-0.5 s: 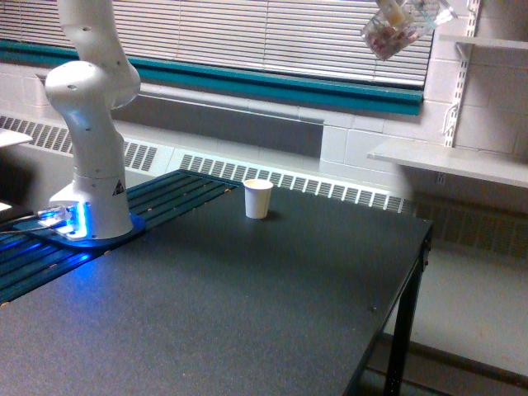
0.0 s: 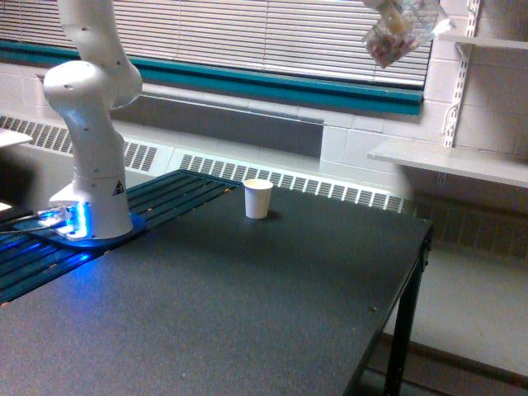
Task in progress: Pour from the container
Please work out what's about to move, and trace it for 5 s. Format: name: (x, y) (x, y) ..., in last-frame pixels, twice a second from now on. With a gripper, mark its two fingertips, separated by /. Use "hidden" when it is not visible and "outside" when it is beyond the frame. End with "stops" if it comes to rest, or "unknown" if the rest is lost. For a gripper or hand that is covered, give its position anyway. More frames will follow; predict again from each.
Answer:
clear plastic cup: (406, 28) (386, 52) (366, 76) (341, 95) (314, 103) (293, 110) (274, 122) (254, 134) (247, 139) (241, 143) (236, 149)
small colorful pieces: (384, 48) (365, 70) (346, 93) (323, 110) (299, 116) (278, 120) (259, 131) (239, 142) (233, 145) (227, 149) (224, 154)
gripper: (402, 39)/(403, 39) (385, 84)/(385, 84) (365, 99)/(365, 99) (339, 104)/(338, 103) (312, 112)/(311, 111) (290, 117)/(290, 117) (267, 132)/(267, 131) (253, 140)/(252, 139) (244, 145)/(244, 144) (239, 149)/(238, 148) (234, 155)/(234, 154)

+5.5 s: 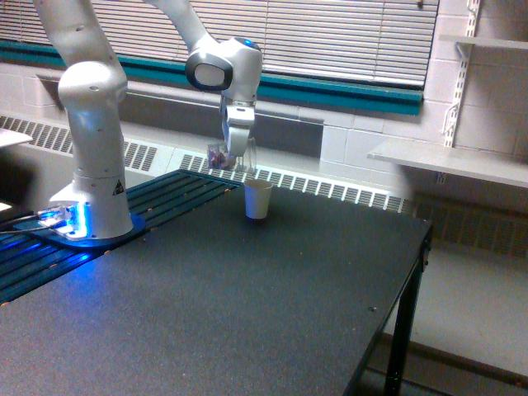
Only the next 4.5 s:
clear plastic cup: (233, 155) (231, 159) (232, 160) (229, 162) (231, 164) (234, 164) (234, 166) (234, 168) (239, 168) (243, 168)
small colorful pieces: (219, 159) (219, 163) (219, 163) (222, 167) (232, 173) (242, 182) (254, 199) (254, 203) (252, 204) (250, 205)
gripper: (230, 161)/(230, 159) (228, 164)/(228, 162) (229, 165)/(228, 163) (226, 165)/(226, 164) (228, 168)/(227, 166) (231, 168)/(230, 167) (231, 169)/(230, 167) (230, 173)/(230, 172) (236, 173)/(235, 172) (240, 172)/(240, 170)

